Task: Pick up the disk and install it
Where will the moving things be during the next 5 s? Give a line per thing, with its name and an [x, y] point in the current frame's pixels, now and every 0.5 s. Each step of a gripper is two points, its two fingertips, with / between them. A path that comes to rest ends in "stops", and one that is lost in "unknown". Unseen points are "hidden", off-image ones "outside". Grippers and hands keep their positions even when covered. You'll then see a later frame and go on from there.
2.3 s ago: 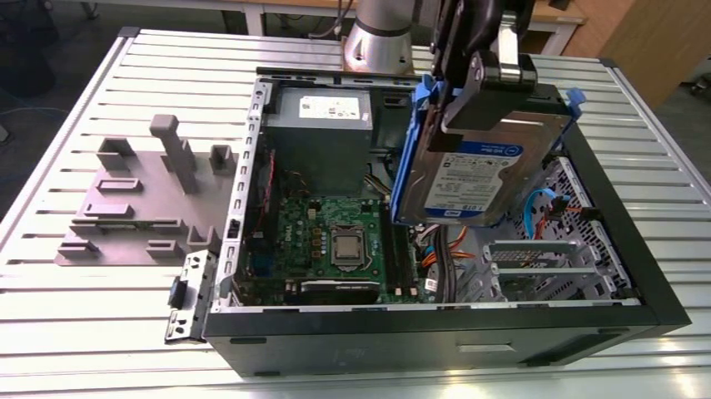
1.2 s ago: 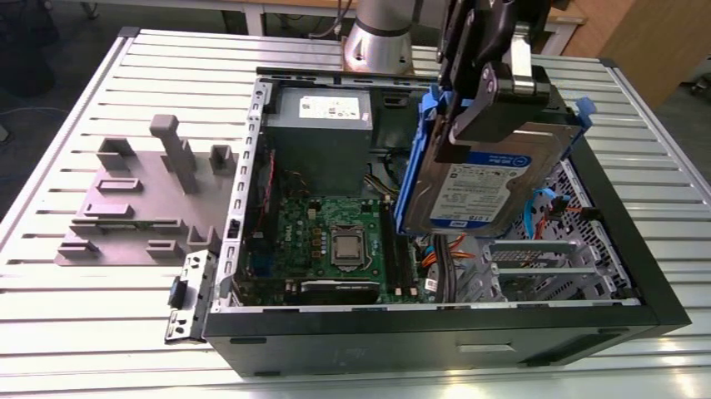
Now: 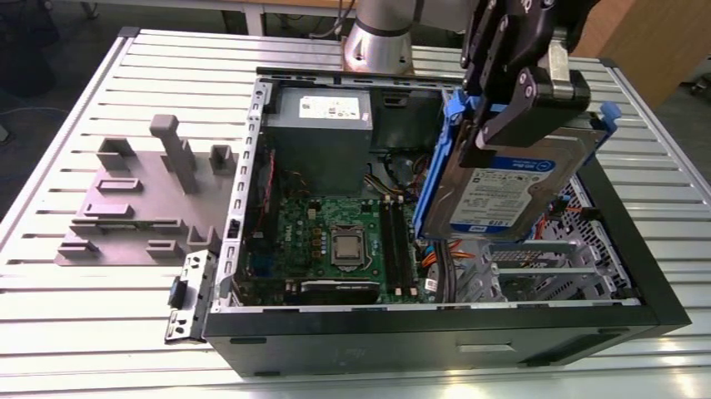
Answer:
hard disk in blue caddy: [503, 178] [510, 182] [515, 184] [525, 185] [535, 186] [545, 187] [554, 188] [560, 190] [565, 191] [570, 192] [574, 193]
gripper: [467, 136]/[473, 160] [474, 139]/[481, 163] [477, 142]/[484, 167] [486, 144]/[493, 169] [498, 145]/[506, 170] [509, 146]/[517, 171] [518, 147]/[528, 172] [527, 148]/[537, 173] [531, 150]/[541, 175] [534, 152]/[546, 177] [540, 153]/[551, 178]

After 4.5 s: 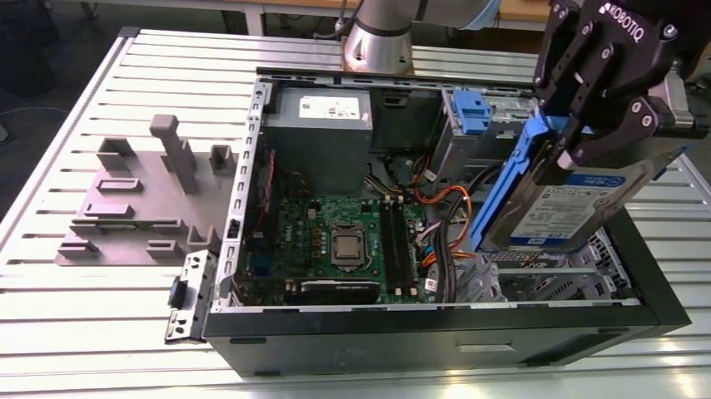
hard disk in blue caddy: [570, 192] [574, 193] [577, 193] [577, 193] [579, 194] [584, 195] [588, 197] [590, 198] [591, 200] stops
gripper: [534, 152]/[546, 177] [540, 153]/[551, 178] [542, 153]/[554, 178] [542, 153]/[554, 178] [543, 155]/[555, 180] [549, 156]/[562, 181] [554, 157]/[567, 182] [558, 159]/[571, 184] [559, 160]/[571, 185] [559, 164]/[572, 190] [560, 167]/[572, 192]

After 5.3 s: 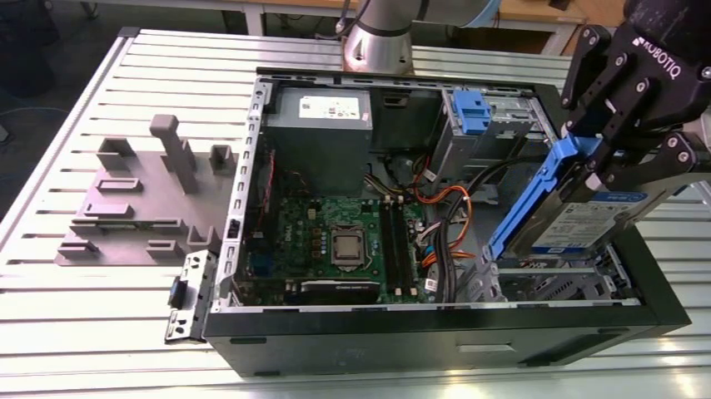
hard disk in blue caddy: [590, 205] [590, 206] [589, 207] [588, 209] [587, 212] [585, 214] [585, 216] [583, 218] stops
gripper: [560, 168]/[572, 194] [559, 170]/[572, 196] [558, 168]/[570, 194] [558, 171]/[570, 197] [558, 176]/[570, 202] [557, 179]/[569, 205] [556, 181]/[568, 207] [555, 184]/[566, 210] stops

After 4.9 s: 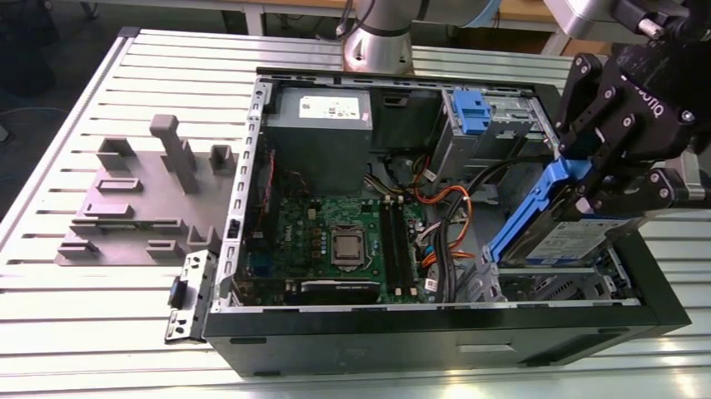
hard disk in blue caddy: [581, 222] [580, 224] [578, 227] [575, 229] [573, 232] [571, 236] [569, 238] [567, 241] [565, 243] stops
gripper: [553, 187]/[564, 213] [550, 190]/[561, 216] [548, 193]/[558, 219] [545, 196]/[555, 222] [542, 200]/[552, 226] [539, 204]/[549, 229] [536, 207]/[545, 233] [534, 210]/[543, 235] [532, 213]/[541, 238] [530, 215]/[538, 240] [528, 218]/[536, 243]

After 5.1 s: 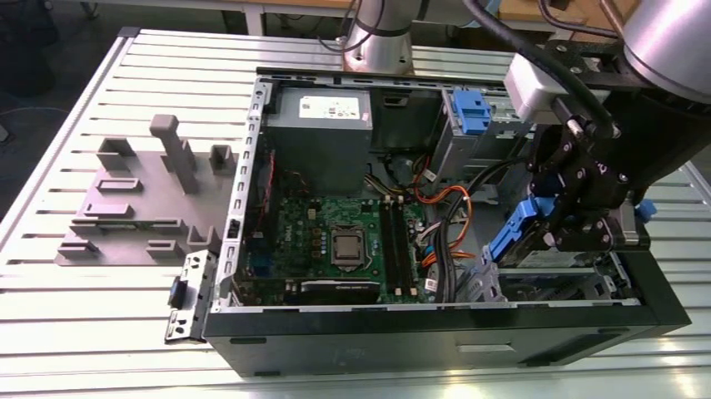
hard disk in blue caddy: [562, 247] [560, 250] [558, 252] [557, 254] [555, 256] [554, 258] [553, 259] [552, 260] [551, 262] stops
gripper: [527, 218]/[536, 243] [525, 221]/[533, 246] [523, 224]/[531, 249] [521, 227]/[529, 251] [519, 229]/[527, 254] [517, 232]/[525, 256] [516, 234]/[524, 258] stops

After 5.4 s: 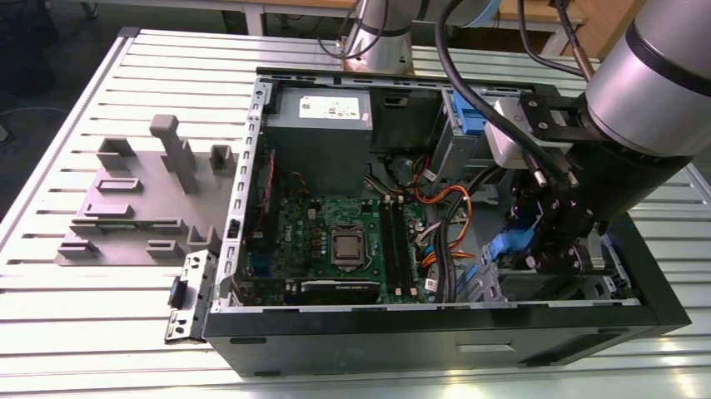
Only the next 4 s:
gripper: [513, 238]/[520, 262] [512, 235]/[521, 265] [512, 237]/[521, 264] [516, 247]/[517, 253] [517, 249]/[517, 250] [517, 249]/[517, 249] [518, 249]/[518, 249] [522, 249]/[522, 249] [528, 249]/[528, 249]

